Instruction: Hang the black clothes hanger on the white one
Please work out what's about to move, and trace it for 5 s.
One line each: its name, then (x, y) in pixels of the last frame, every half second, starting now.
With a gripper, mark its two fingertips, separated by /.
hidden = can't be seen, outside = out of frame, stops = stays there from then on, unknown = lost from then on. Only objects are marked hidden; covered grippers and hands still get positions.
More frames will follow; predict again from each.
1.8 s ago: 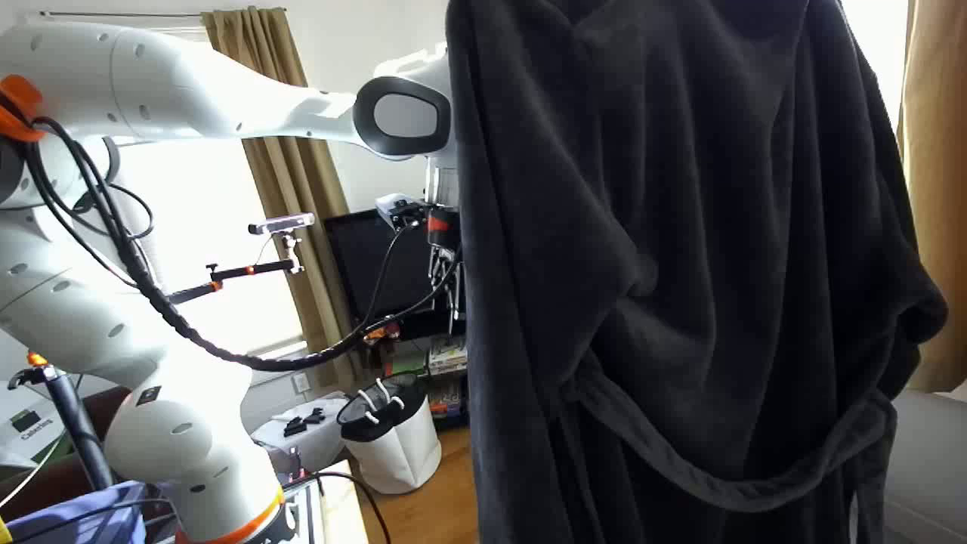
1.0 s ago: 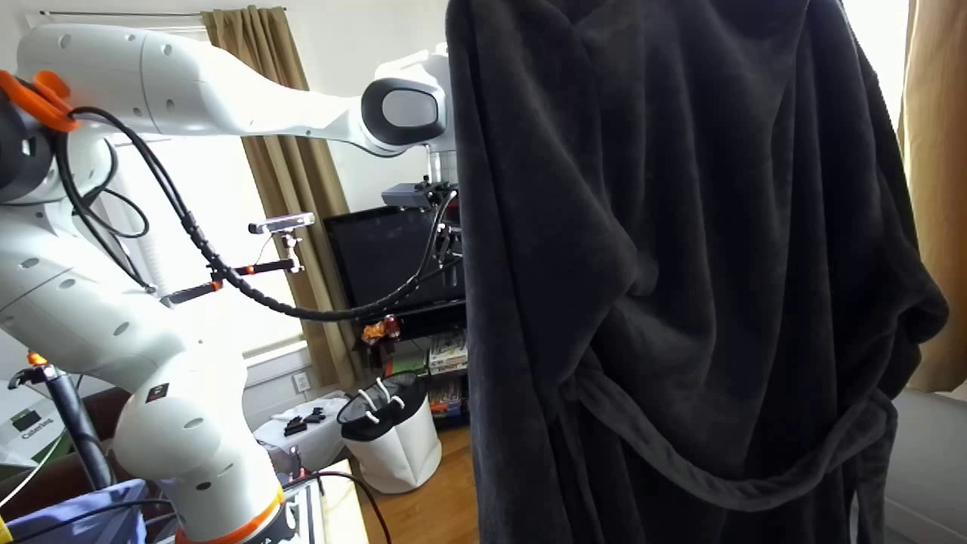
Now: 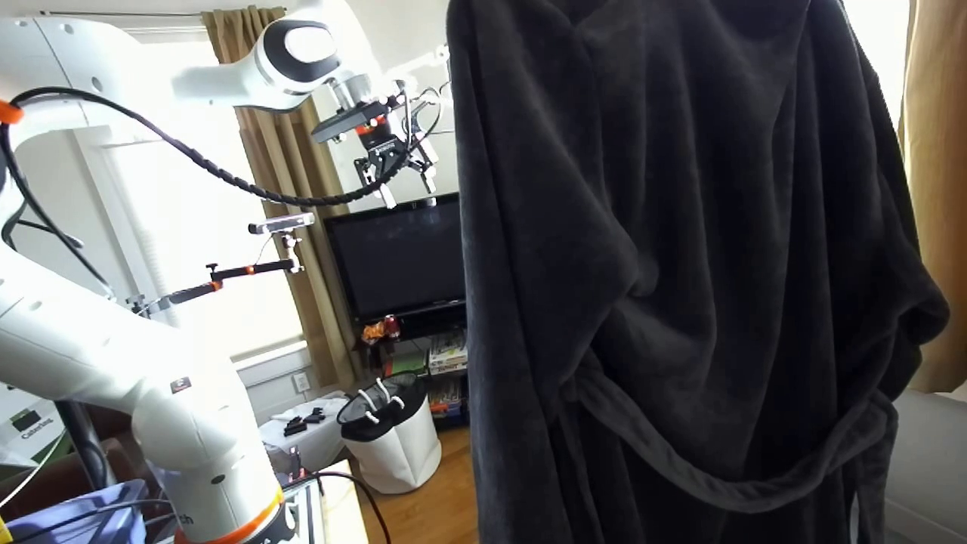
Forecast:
gripper: (434, 193)/(396, 208) (437, 167)/(404, 179) (437, 115)/(406, 128) (433, 106)/(403, 118) (432, 101)/(401, 113) (437, 105)/(407, 116) (443, 92)/(414, 99) (433, 110)/(404, 110) (428, 101)/(399, 101) (439, 101)/(413, 100) (450, 112)/(428, 115)

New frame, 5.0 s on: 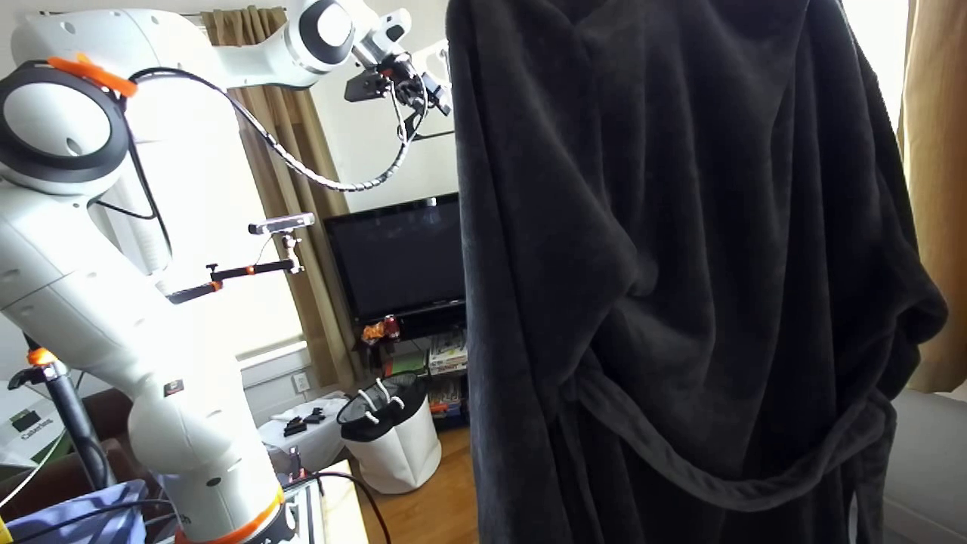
black clothes hanger: (461, 104) (464, 101) (464, 95) (464, 88) (460, 82) (445, 95) (437, 133) (445, 152) (447, 173) (431, 197) (392, 212)
white clothes hanger: (458, 71) (459, 71) (459, 68) (459, 66) (458, 64) (456, 69) (454, 75) (452, 62) (453, 54) (463, 50) (464, 52)
gripper: (450, 112)/(428, 115) (446, 113)/(429, 117) (441, 111)/(437, 113) (442, 110)/(440, 111) (431, 92)/(429, 93) (417, 114)/(415, 115) (403, 161)/(402, 161) (408, 188)/(407, 187) (409, 197)/(408, 196) (385, 212)/(385, 211) (336, 224)/(336, 223)

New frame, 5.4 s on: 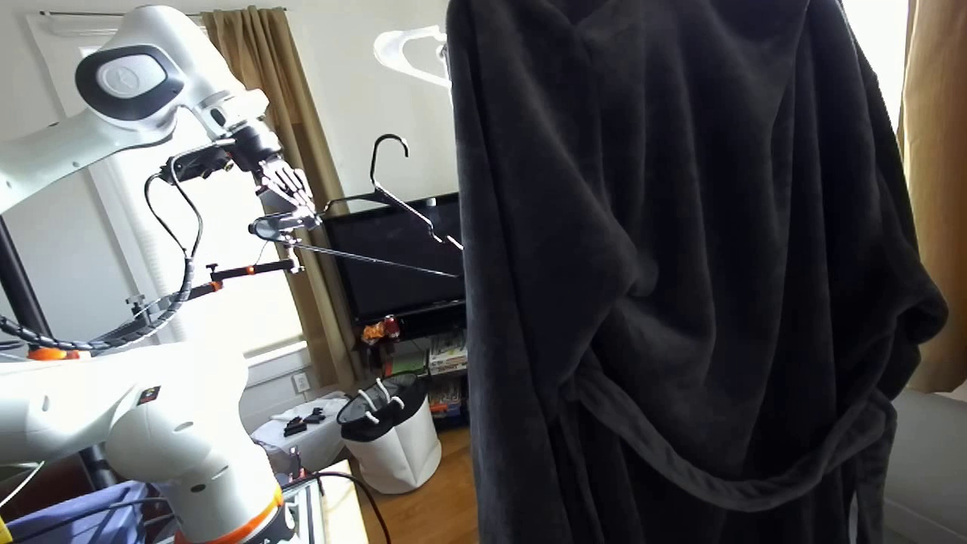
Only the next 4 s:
black clothes hanger: (370, 222) (394, 170) (415, 129) (434, 95) (439, 108) (431, 132) (425, 151) (426, 168) hidden
white clothes hanger: (450, 63) (453, 74) (456, 72) (460, 65) (459, 69) (458, 73) (459, 74) (464, 79) hidden
gripper: (319, 228)/(320, 226) (336, 202)/(338, 201) (349, 153)/(350, 153) (382, 128)/(381, 128) (395, 143)/(393, 142) (383, 161)/(381, 160) (377, 175)/(375, 173) (374, 184)/(371, 182) (367, 179)/(355, 167)

